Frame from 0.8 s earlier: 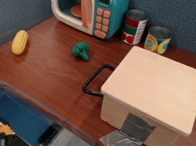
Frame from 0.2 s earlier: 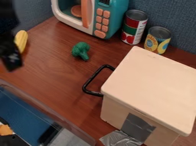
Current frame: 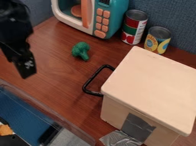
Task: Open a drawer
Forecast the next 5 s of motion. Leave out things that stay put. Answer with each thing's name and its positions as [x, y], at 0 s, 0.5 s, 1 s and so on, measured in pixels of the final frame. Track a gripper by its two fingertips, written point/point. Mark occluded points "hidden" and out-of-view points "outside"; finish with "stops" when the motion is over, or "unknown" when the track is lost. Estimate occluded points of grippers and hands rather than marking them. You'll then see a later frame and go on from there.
wooden drawer with red front and black handle: [139, 97] [139, 97] [139, 96] [139, 96] [140, 96] [137, 95] [124, 91] [108, 84] [101, 81] [97, 80] [97, 80]
black robot gripper: [30, 76]/[11, 61] [60, 80]/[41, 68] [82, 84]/[65, 73] [94, 85]/[78, 74] [99, 85]/[88, 77] [93, 82]/[88, 79] [78, 77]/[73, 74] [62, 69]/[57, 65] [55, 64]/[50, 61] [53, 62]/[43, 57] [56, 45]/[39, 37]

